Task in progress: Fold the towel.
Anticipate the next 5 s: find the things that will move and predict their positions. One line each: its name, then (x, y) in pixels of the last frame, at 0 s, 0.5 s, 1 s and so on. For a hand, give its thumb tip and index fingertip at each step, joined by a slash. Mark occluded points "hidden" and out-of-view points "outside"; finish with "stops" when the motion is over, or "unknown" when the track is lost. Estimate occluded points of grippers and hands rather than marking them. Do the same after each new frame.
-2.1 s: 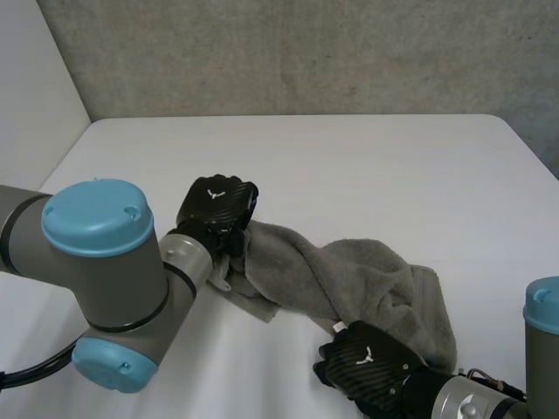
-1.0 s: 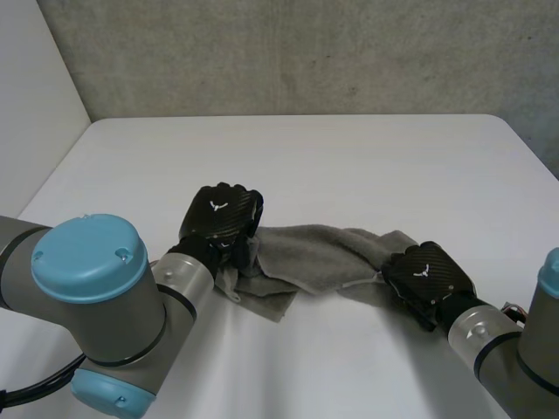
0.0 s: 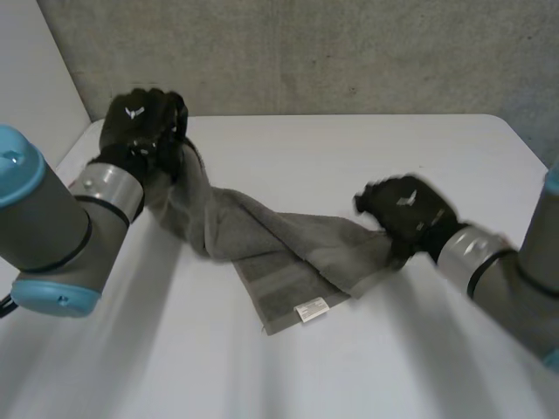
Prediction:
gray towel: (269, 242) (275, 241) (275, 241) (275, 241) (275, 238) (281, 232) (315, 230) (304, 129) (304, 108) (318, 184) (323, 213)
left hand: (175, 171)/(183, 141) (183, 204)/(186, 175) (185, 206)/(187, 176) (186, 207)/(187, 177) (187, 208)/(188, 177) (184, 207)/(189, 176) (183, 204)/(199, 171) (180, 121)/(193, 86) (179, 125)/(194, 89) (193, 212)/(215, 175) (197, 246)/(223, 208)
right hand: (395, 264)/(359, 208) (301, 314)/(264, 264) (297, 313)/(262, 269) (293, 312)/(260, 273) (292, 294)/(264, 258) (340, 241)/(314, 202) (468, 198)/(440, 167) (461, 129)/(433, 88) (457, 155)/(426, 102) (449, 253)/(415, 189) (446, 286)/(420, 234)

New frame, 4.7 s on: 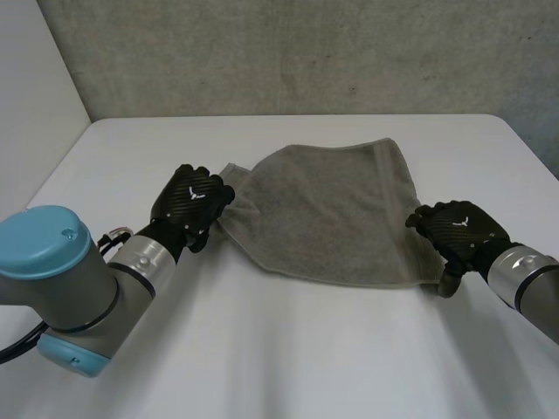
gray towel: (323, 215) (323, 211) (313, 202) (312, 205) (311, 208) (291, 223) (270, 239) (262, 245) (262, 245) (262, 243) (258, 236)
left hand: (198, 247)/(224, 209) (197, 245)/(222, 208) (193, 250)/(217, 215) (167, 223)/(188, 187) (141, 196)/(159, 159) (137, 212)/(155, 176) (133, 228)/(152, 194) (132, 235)/(151, 202) (132, 236)/(151, 203) stops
right hand: (446, 292)/(411, 224) (445, 281)/(426, 241) (456, 230)/(440, 199) (489, 195)/(470, 153) (522, 161)/(500, 107) (464, 222)/(441, 171) (406, 283)/(382, 235) (383, 313)/(358, 264) (383, 319)/(357, 266) (379, 306)/(355, 257) (389, 262)/(368, 223)

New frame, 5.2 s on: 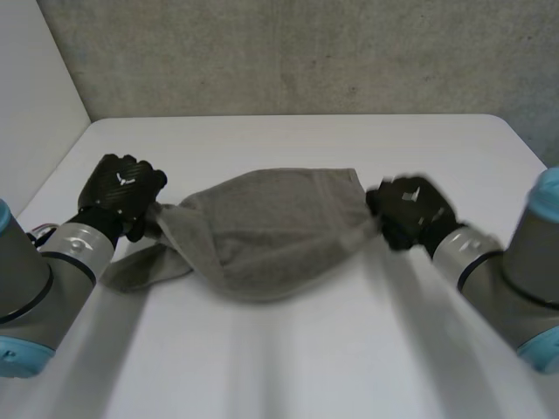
gray towel: (256, 234) (345, 185) (328, 209) (319, 213) (311, 217) (306, 221) (321, 217) (329, 235) (333, 242) (336, 237) (336, 237)
left hand: (136, 237)/(155, 204) (101, 157)/(119, 112) (173, 150)/(188, 120) (170, 201)/(189, 171) (167, 251)/(190, 222) (154, 276)/(179, 247) (119, 256)/(146, 223) (130, 245)/(155, 213) (172, 224)/(192, 196) (183, 199)/(199, 166) (181, 201)/(203, 148)
right hand: (393, 245)/(373, 209) outside (476, 122)/(457, 86) (474, 175)/(455, 142) (472, 228)/(453, 198) (479, 248)/(460, 218) (528, 230)/(506, 194) (544, 237)/(516, 206) (511, 223)/(492, 199) (493, 219)/(480, 164) (485, 211)/(469, 148)

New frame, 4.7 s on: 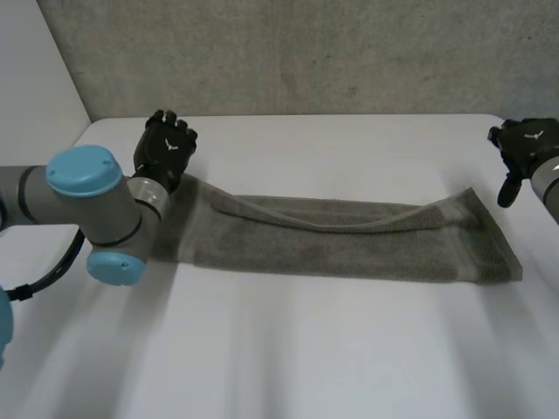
gray towel: (336, 237) (336, 237) (336, 237) (336, 237) (336, 236) (363, 238) (378, 243) (340, 243) (335, 244) stops
left hand: (176, 187)/(194, 137) (184, 210)/(209, 155) (191, 234)/(224, 174) (188, 248)/(225, 182) (185, 268)/(224, 193) (181, 258)/(213, 176) (168, 237)/(192, 150) (180, 222)/(197, 133) (231, 238)/(256, 164) (267, 265)/(297, 214) (254, 265)/(280, 211)
right hand: (504, 203)/(492, 137) (472, 217)/(454, 156) (440, 230)/(416, 175) (462, 248)/(434, 186) (503, 276)/(473, 223) (500, 273)/(479, 242) outside (327, 229)/(294, 181) (391, 260)/(353, 191) (426, 292)/(396, 227) (397, 290)/(369, 234)

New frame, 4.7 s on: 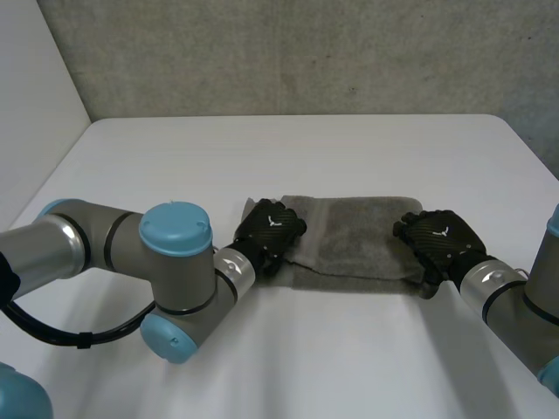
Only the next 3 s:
gray towel: (335, 244) (330, 243) (324, 243) (318, 243) (319, 246) (319, 250) (320, 252)
left hand: (273, 273)/(302, 229) (242, 259)/(265, 199) (211, 245)/(227, 169) (180, 231)/(190, 139) (221, 248)/(234, 163) (261, 265)/(278, 187) (286, 275)/(304, 202)
right hand: (425, 294)/(397, 232) (378, 288)/(351, 235) (331, 281)/(305, 237) (284, 275)/(259, 240) (317, 270)/(294, 222) (351, 265)/(329, 204) (371, 262)/(350, 194)

